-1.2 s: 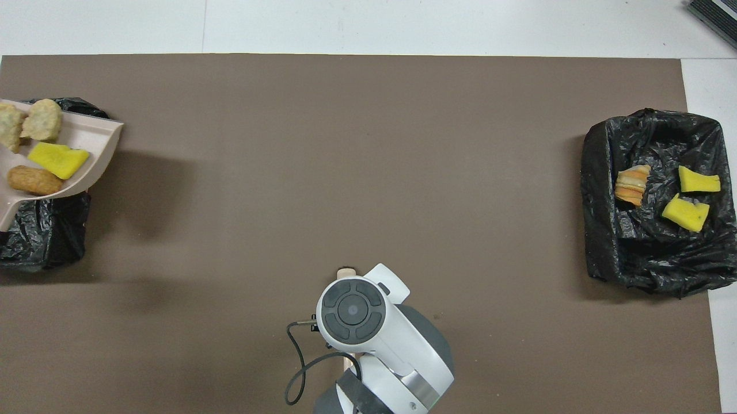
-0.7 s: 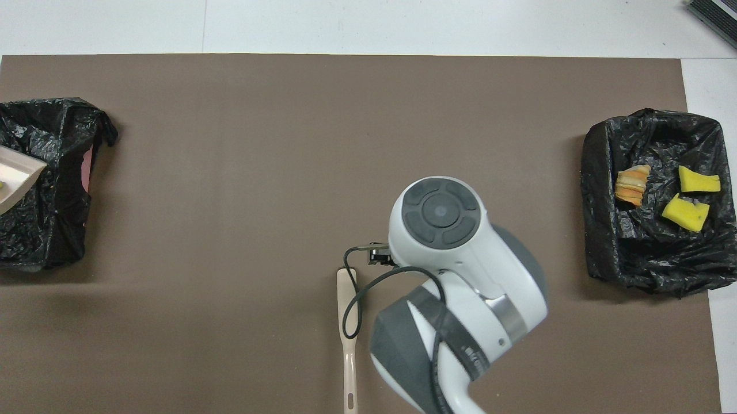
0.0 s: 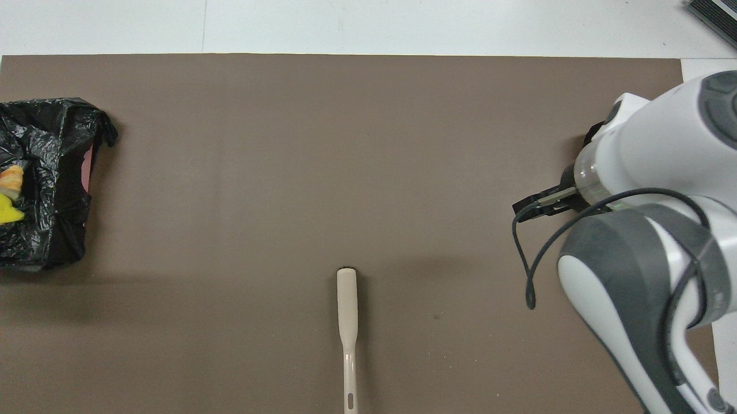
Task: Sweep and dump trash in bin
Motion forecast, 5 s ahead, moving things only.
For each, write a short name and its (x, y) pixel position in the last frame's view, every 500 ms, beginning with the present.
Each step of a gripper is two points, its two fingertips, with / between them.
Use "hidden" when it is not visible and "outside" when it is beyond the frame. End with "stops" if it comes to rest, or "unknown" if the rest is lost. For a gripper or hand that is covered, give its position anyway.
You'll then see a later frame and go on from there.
beige dustpan: hidden hidden hidden hidden hidden (74, 94) (213, 108) (320, 129) (344, 147) stops
yellow sponge piece: (5, 209) (6, 202) (3, 193) (1, 185) (1, 185) (1, 185) hidden (1, 185) stops
brown nugget: hidden hidden (0, 140) (7, 138) (18, 134) (29, 130) stops
striped croissant piece: (9, 181) (30, 181) (31, 181) (31, 181) (31, 181) (31, 181) hidden (31, 181) stops
robot's left gripper: outside outside outside outside outside (27, 162)/(6, 155) (226, 173)/(209, 173) (339, 193)/(324, 194) (354, 204)/(340, 205) (355, 206)/(340, 207) (347, 183)/(303, 188)
robot's right gripper: (574, 196)/(521, 212) (658, 194)/(598, 205) (683, 202)/(622, 210) stops

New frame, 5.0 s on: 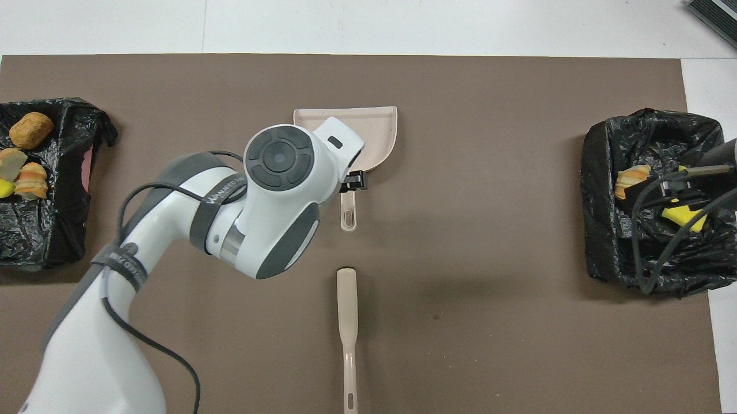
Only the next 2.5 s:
robot's left gripper: (350, 185)/(307, 190) (233, 166)/(179, 175) (122, 175)/(62, 180) (66, 186)/outside (51, 184)/outside (51, 193)/outside

